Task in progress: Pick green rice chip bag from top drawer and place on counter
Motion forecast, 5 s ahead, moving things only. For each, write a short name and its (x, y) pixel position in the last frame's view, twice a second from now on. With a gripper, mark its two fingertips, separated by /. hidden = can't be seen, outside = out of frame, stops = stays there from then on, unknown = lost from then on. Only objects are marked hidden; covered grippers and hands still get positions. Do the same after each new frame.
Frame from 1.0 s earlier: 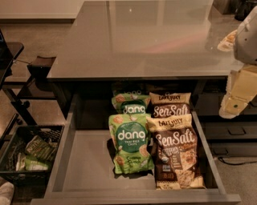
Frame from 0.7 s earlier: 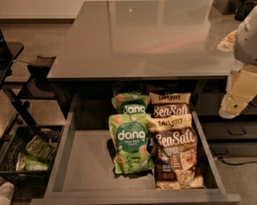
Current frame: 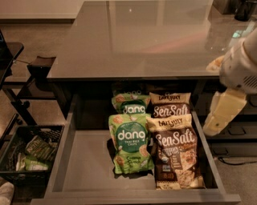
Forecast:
robot gripper: (208, 132)/(208, 68) (194, 148)/(196, 88) (192, 151)/(196, 92) (165, 155)/(178, 103) (139, 159)/(160, 113) (121, 163)/(148, 120) (120, 164)/(148, 121) (113, 167)/(150, 133) (108, 162)/(153, 135) (110, 157)/(152, 131) (111, 157)/(152, 131)

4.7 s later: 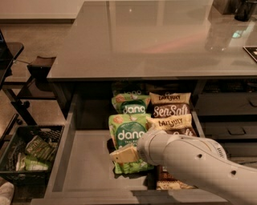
green Dang rice chip bag: (131, 143) (131, 143) (129, 145) (125, 147) (124, 147) (120, 149) (119, 151) (116, 152) (106, 153) (97, 146) (116, 132)
robot gripper: (111, 156)/(152, 130) (111, 157)/(152, 132) (107, 160)/(148, 134) (101, 163)/(142, 137) (100, 165)/(141, 138) (107, 161)/(135, 142) (110, 159)/(132, 144) (108, 159)/(128, 145) (98, 160)/(118, 146) (90, 153)/(111, 137) (112, 141)/(130, 122)

